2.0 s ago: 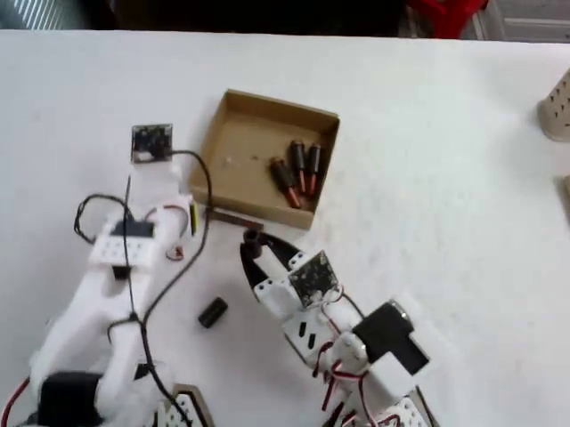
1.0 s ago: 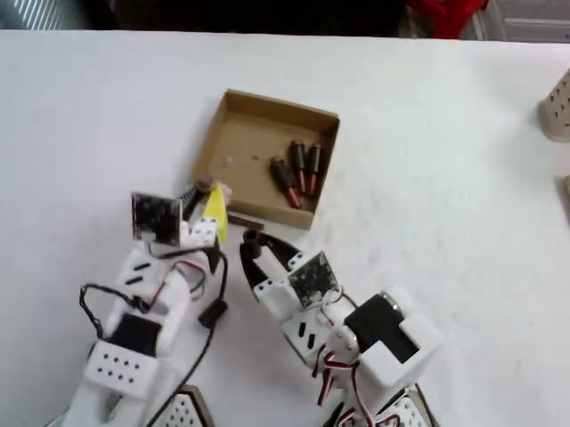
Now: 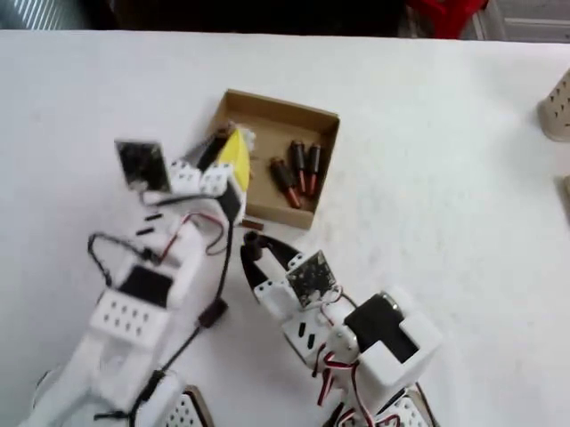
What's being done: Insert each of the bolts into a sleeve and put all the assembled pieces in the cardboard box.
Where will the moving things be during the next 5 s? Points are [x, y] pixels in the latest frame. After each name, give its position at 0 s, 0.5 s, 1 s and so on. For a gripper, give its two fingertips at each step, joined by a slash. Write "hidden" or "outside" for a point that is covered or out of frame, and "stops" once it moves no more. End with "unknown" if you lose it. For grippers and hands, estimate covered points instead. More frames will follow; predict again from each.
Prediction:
rusty hex bolt: [228, 152] [248, 163] [231, 175] [240, 203] [245, 206] [244, 207] [245, 212] [246, 217] [247, 223] [250, 233] [252, 242]
left gripper: [221, 134]/[237, 130] [238, 148]/[256, 149] [214, 161]/[232, 158] [228, 189]/[245, 187] [234, 191]/[252, 190] [234, 191]/[251, 191] [234, 195]/[252, 196] [235, 200]/[253, 201] [234, 204]/[257, 208] [227, 207]/[272, 219] [220, 210]/[286, 230]

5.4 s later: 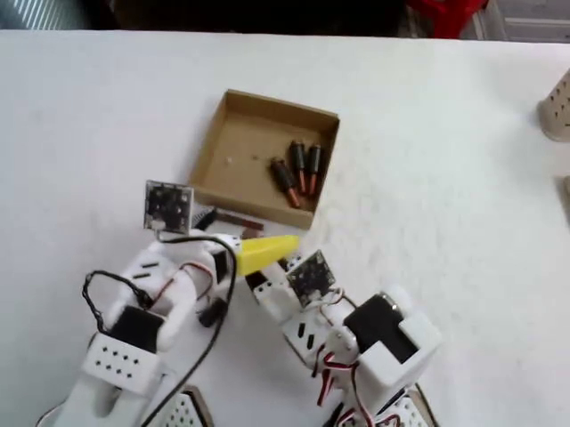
rusty hex bolt: [254, 249] [255, 250] [257, 248] [272, 235] [284, 215] [274, 202] [263, 189] [256, 181] hidden hidden [269, 180]
black sleeve: hidden [253, 246] [255, 244] [271, 231] [283, 210] [271, 195] [258, 181] [251, 172] hidden hidden [265, 173]
left gripper: [215, 212]/[298, 239] [173, 182]/[228, 175] [150, 207]/[164, 205] [153, 263]/[167, 265] [159, 280]/[171, 281] [160, 281]/[173, 282] [161, 282]/[174, 283] [162, 283]/[175, 284] [162, 283]/[175, 284] [159, 281]/[171, 282] [104, 285]/[116, 282]
right gripper: [243, 249]/[260, 239] [243, 248]/[261, 239] [246, 245]/[263, 236] [261, 230]/[279, 223] [274, 208]/[292, 204] [263, 196]/[280, 190] [253, 185]/[267, 176] [249, 178]/[263, 168] [256, 177]/[270, 168] [255, 176]/[273, 165] [237, 218]/[251, 204]

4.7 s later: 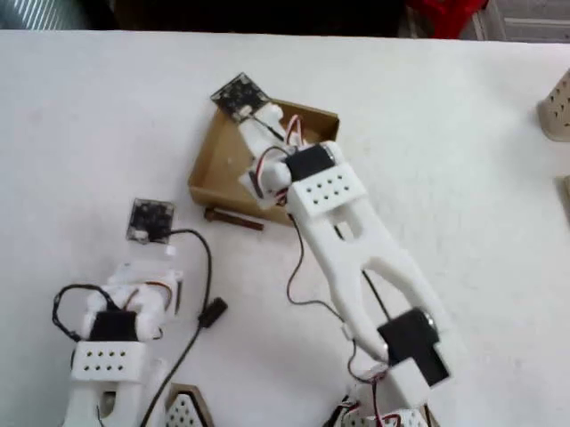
left gripper: [157, 279]/[169, 280] [69, 289]/[81, 284] [63, 288]/[74, 283] [57, 287]/[68, 281] [52, 286]/[62, 280] [52, 286]/[62, 280] [52, 286]/[62, 280] [97, 260]/[112, 256] [154, 228]/[175, 227] [205, 207]/[235, 205] [219, 219]/[248, 212]
right gripper: [255, 175]/[273, 164] [224, 246]/[237, 231] [219, 273]/[229, 256] [214, 300]/[220, 280] [210, 320]/[213, 299] [208, 314]/[212, 297] [207, 309]/[211, 294] [248, 291]/[255, 279] [299, 271]/[310, 262] [333, 258]/[346, 250] [334, 258]/[347, 250]

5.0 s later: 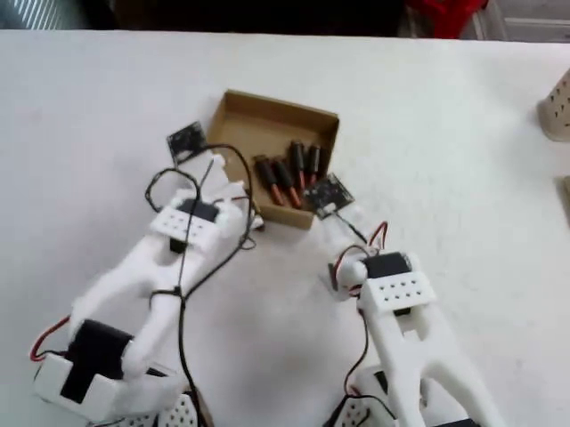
rusty hex bolt: [233, 219] hidden hidden hidden hidden [225, 284] [228, 272] [230, 258] [233, 244] [233, 244] [229, 247]
left gripper: [219, 219]/[248, 212] [227, 220]/[252, 219] [230, 237]/[248, 239] [228, 255]/[240, 259] [208, 274]/[220, 279] [193, 289]/[205, 295] [197, 270]/[209, 273] [201, 247]/[213, 246] [205, 224]/[217, 220] [203, 232]/[240, 219] [206, 239]/[232, 227]

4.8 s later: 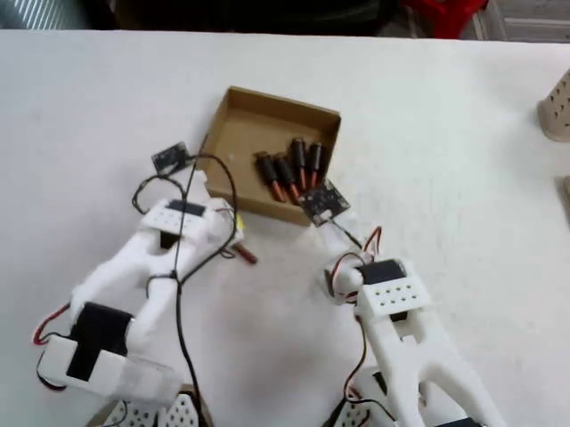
rusty hex bolt: [233, 244] [222, 253] [203, 247] [185, 241] [174, 238] [174, 237] [171, 227] [165, 205] [192, 177] [214, 178] [215, 182]
black sleeve: hidden hidden hidden hidden [260, 222] [241, 211] [238, 218] [233, 227] [232, 229] [230, 230] [228, 231]
left gripper: [205, 239]/[239, 223] [208, 238]/[222, 233] [191, 232]/[205, 228] [174, 226]/[188, 222] [164, 222]/[177, 219] [164, 222]/[177, 218] [162, 212]/[175, 209] [156, 189]/[170, 187] [182, 161]/[198, 160] [203, 162]/[220, 162] [203, 167]/[220, 166]
right gripper: [330, 263]/[344, 255] [330, 263]/[344, 255] [304, 251]/[318, 242] [278, 239]/[292, 229] [248, 220]/[265, 210] [230, 208]/[248, 199] [228, 215]/[246, 206] [224, 224]/[241, 215] [224, 226]/[240, 217] [221, 228]/[238, 219] [219, 229]/[236, 220]

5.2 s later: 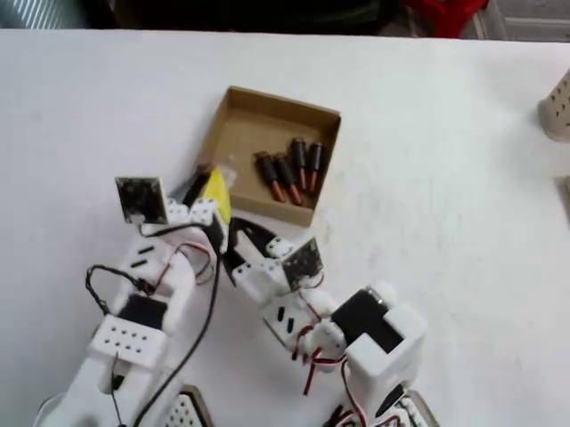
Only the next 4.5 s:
rusty hex bolt: [213, 184] [215, 185] [218, 186] [219, 187] [219, 187] [218, 187] [221, 197] [223, 208] [225, 219] [229, 234]
left gripper: [200, 170]/[216, 167] [203, 170]/[220, 168] [206, 171]/[223, 169] [207, 171]/[225, 169] [206, 171]/[223, 170] [206, 172]/[222, 170] [209, 182]/[225, 181] [212, 192]/[229, 192] [215, 203]/[232, 204] [205, 215]/[266, 221]

